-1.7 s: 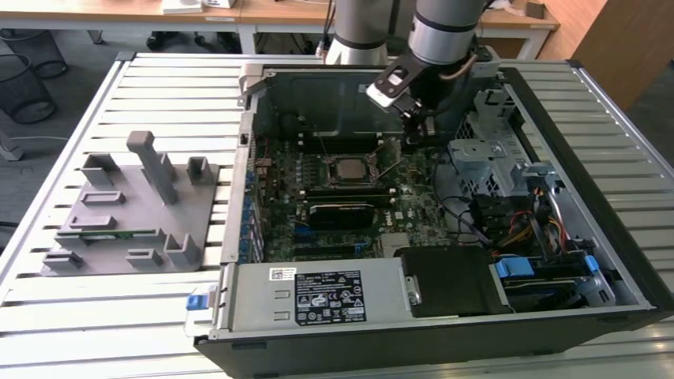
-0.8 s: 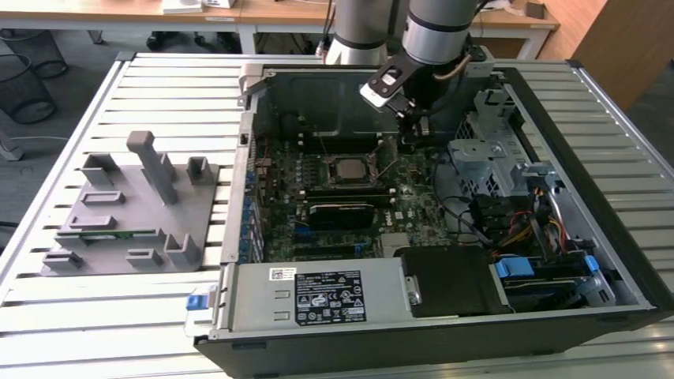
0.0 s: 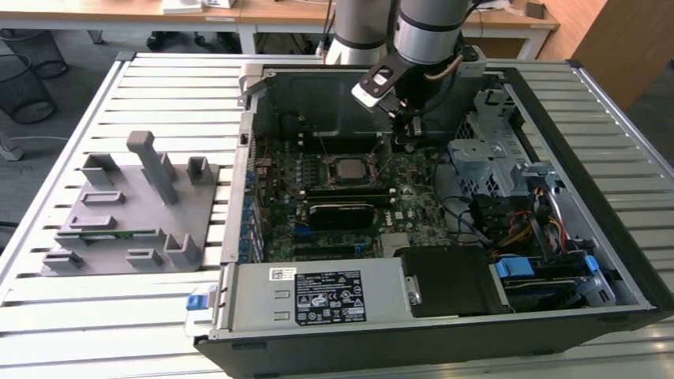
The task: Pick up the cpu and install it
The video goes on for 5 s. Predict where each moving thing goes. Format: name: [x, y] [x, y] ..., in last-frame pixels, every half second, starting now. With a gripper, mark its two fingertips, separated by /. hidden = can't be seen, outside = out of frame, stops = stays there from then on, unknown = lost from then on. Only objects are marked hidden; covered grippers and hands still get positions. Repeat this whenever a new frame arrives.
metal CPU socket retention lever: [383, 165] [382, 165] [380, 164] [378, 163] [375, 163] [374, 162] [372, 162] [370, 163] stops
gripper: [396, 158]/[396, 158] [392, 159]/[392, 158] [388, 159]/[388, 158] [385, 159]/[385, 159] [381, 159]/[381, 159] [376, 159]/[376, 159] [372, 160]/[372, 159] [369, 161]/[369, 160] [367, 162]/[367, 162] [362, 163]/[362, 162] [361, 164]/[361, 164]

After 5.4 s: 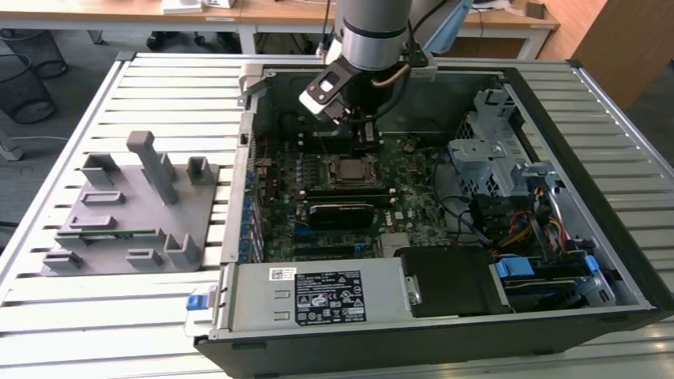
metal CPU socket retention lever: [363, 165] [361, 167] [360, 169] [358, 171] [357, 173] [355, 175] stops
gripper: [357, 165]/[357, 165] [353, 167]/[353, 166] [350, 170]/[350, 169] [345, 172]/[345, 172] [341, 174]/[341, 174] [338, 176]/[338, 176] stops

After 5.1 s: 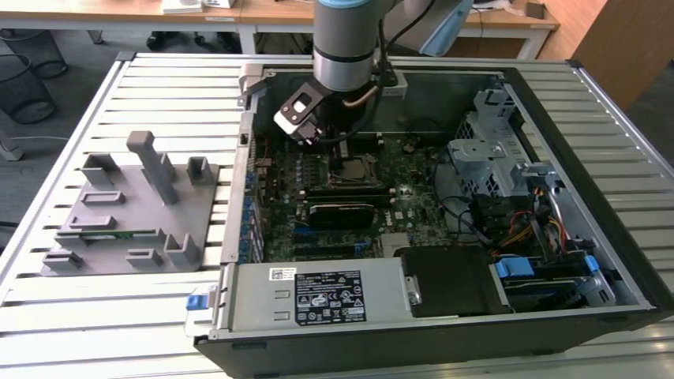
gripper: [336, 178]/[336, 177] [338, 176]/[338, 176] [344, 176]/[344, 176] [350, 176]/[350, 176] [352, 176]/[351, 176] [352, 176]/[352, 175] [352, 175]/[352, 175] [353, 173]/[353, 173] [353, 170]/[353, 169] [354, 165]/[354, 165] [354, 161]/[354, 160]

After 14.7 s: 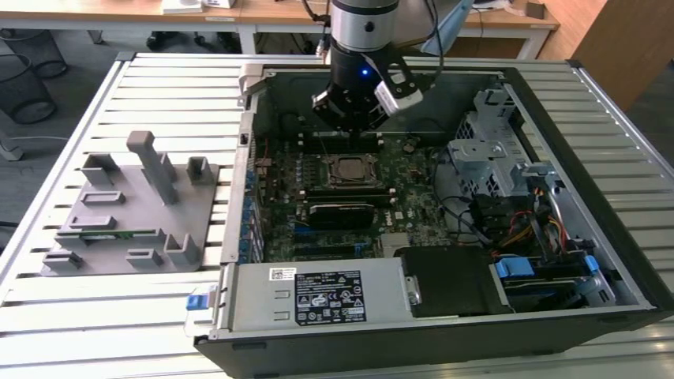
gripper: [352, 157]/[352, 157] [349, 157]/[349, 157] [346, 157]/[346, 157] [337, 157]/[337, 157] [331, 158]/[331, 158] [326, 158]/[326, 158] [318, 158]/[318, 158] [314, 156]/[314, 156] [313, 153]/[313, 153] stops

